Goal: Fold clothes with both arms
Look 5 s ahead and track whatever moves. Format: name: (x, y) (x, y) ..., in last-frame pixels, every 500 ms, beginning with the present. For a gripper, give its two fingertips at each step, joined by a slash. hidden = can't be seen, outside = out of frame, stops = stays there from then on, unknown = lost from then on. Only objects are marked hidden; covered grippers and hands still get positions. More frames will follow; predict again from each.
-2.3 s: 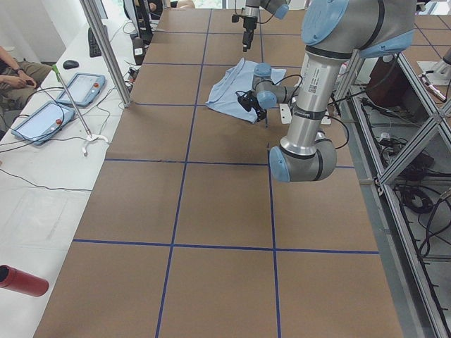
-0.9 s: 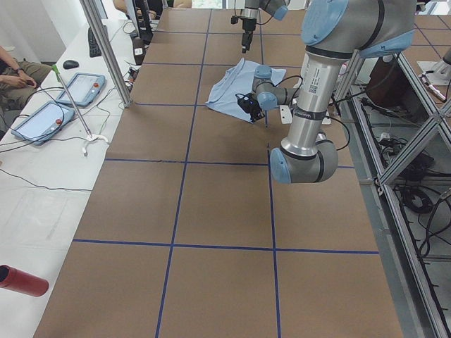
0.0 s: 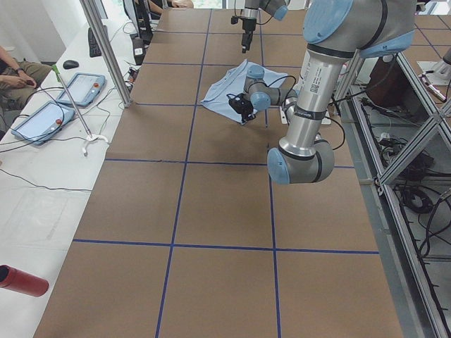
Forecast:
light blue cloth: (242, 91) (233, 96) (227, 99) (219, 102) (209, 106) (200, 108) stops
robot's left gripper: (241, 122)/(241, 122) (214, 121)/(214, 121) (187, 122)/(187, 122) (168, 120)/(168, 120) (156, 116)/(156, 116) (153, 118)/(153, 110) (154, 123)/(154, 110) (166, 127)/(165, 113) (174, 126)/(174, 112) (177, 126)/(177, 112) (179, 126)/(179, 112)
robot's right gripper: (244, 55)/(247, 52) (244, 55)/(247, 52) (243, 56)/(247, 53) (242, 56)/(246, 53) (241, 58)/(245, 55) (240, 59)/(244, 56) (235, 66)/(239, 62) (230, 77)/(231, 71) (237, 87)/(234, 77) (240, 92)/(235, 81) (241, 94)/(237, 83)

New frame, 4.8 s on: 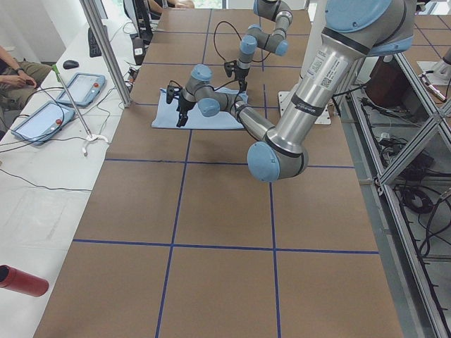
robot's left gripper: (179, 126)/(179, 112) (179, 126)/(179, 112) (179, 126)/(179, 112) (180, 126)/(180, 112) (180, 125)/(181, 111) (181, 124)/(181, 110) (181, 124)/(182, 110) (197, 120)/(196, 106) (224, 118)/(219, 104) (244, 124)/(236, 113) (249, 131)/(241, 120)
robot's right gripper: (241, 94)/(237, 82) (243, 95)/(238, 84) (243, 95)/(238, 84) (241, 94)/(237, 82) (238, 91)/(233, 79) (235, 87)/(230, 75) (228, 82)/(225, 71) (227, 78)/(223, 67) (234, 72)/(231, 64) (237, 71)/(235, 63) (237, 71)/(235, 63)

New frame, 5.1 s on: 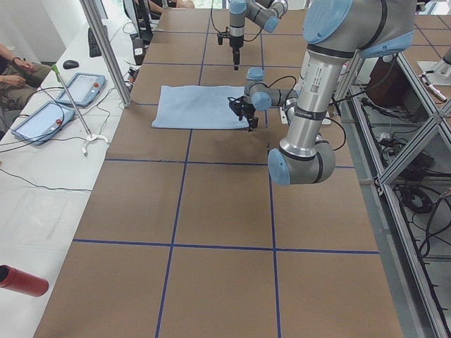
robot's left gripper: (249, 131)/(241, 121) (248, 129)/(242, 122) (248, 130)/(242, 123) (246, 127)/(244, 125) (245, 124)/(245, 124) (247, 119)/(247, 119) stops
robot's right gripper: (237, 71)/(235, 64) (236, 71)/(235, 63) (236, 71)/(235, 63) (236, 71)/(235, 63) (236, 71)/(235, 63) (240, 75)/(243, 67) (245, 86)/(252, 80) (242, 93)/(251, 86) (241, 96)/(249, 89) stops

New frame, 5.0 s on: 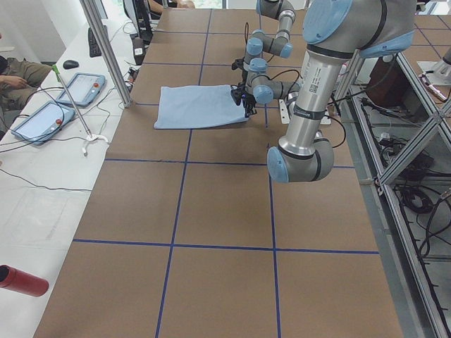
light blue cloth: (202, 106) (202, 106) (202, 106) (203, 106) (203, 106) (211, 106) (218, 106) (226, 106) (224, 106) (220, 106) (217, 106)
robot's left gripper: (247, 117)/(246, 117) (247, 117)/(246, 117) (247, 117)/(246, 117) (247, 117)/(246, 117) (247, 117)/(246, 117) (247, 116)/(246, 116) (252, 110)/(252, 109) (270, 106)/(270, 105) (269, 102)/(269, 102) (241, 102)/(241, 101) (216, 108)/(216, 108)
robot's right gripper: (241, 97)/(250, 90) (242, 98)/(250, 91) (242, 98)/(250, 91) (243, 98)/(249, 93) (244, 96)/(246, 94) (244, 95)/(245, 95) (249, 92)/(250, 92) (268, 84)/(268, 84) (260, 84)/(260, 84) (236, 84)/(237, 84) (219, 88)/(219, 88)

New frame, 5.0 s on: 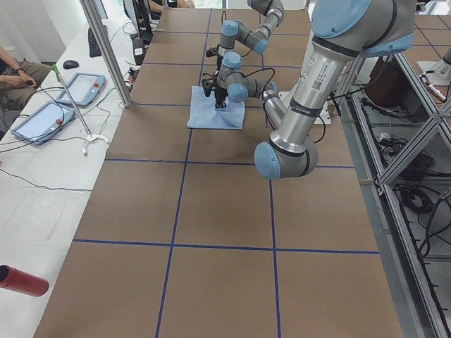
light blue cloth: (217, 106) (211, 106) (206, 106) stops
robot's left gripper: (217, 108)/(217, 107) (204, 111)/(204, 111) (190, 116)/(190, 115) (184, 124)/(181, 113) (183, 123)/(181, 109) (184, 122)/(183, 107) (186, 118)/(184, 103) stops
robot's right gripper: (219, 88)/(220, 88) (208, 88)/(209, 87) (197, 89)/(198, 89) (183, 85)/(190, 81) (184, 85)/(194, 80) (199, 95)/(208, 87) (205, 96)/(210, 86) (203, 92)/(205, 81) (199, 90)/(201, 79) (197, 89)/(199, 77) (194, 91)/(196, 80)

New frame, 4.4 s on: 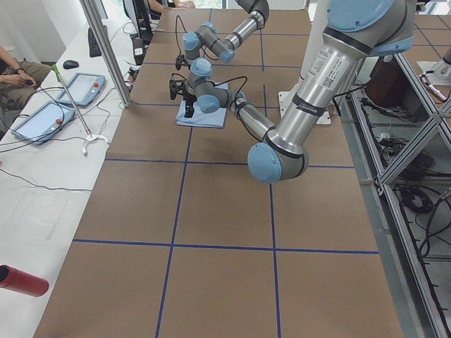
robot's left gripper: (186, 117)/(185, 101) (186, 117)/(185, 101) (186, 117)/(185, 101) (186, 116)/(185, 101) (186, 116)/(185, 100) (190, 120)/(190, 104) (184, 134)/(187, 119) (165, 166)/(173, 149) (165, 209)/(179, 190) (188, 240)/(200, 218) (186, 252)/(197, 228)
robot's right gripper: (197, 89)/(199, 77) (195, 90)/(197, 79) (193, 91)/(195, 80) (189, 86)/(191, 75) (186, 82)/(187, 71) (182, 71)/(184, 60) (187, 44)/(188, 35) (203, 19)/(202, 12) (221, 5)/outside (229, 4)/outside (233, 6)/(232, 2)

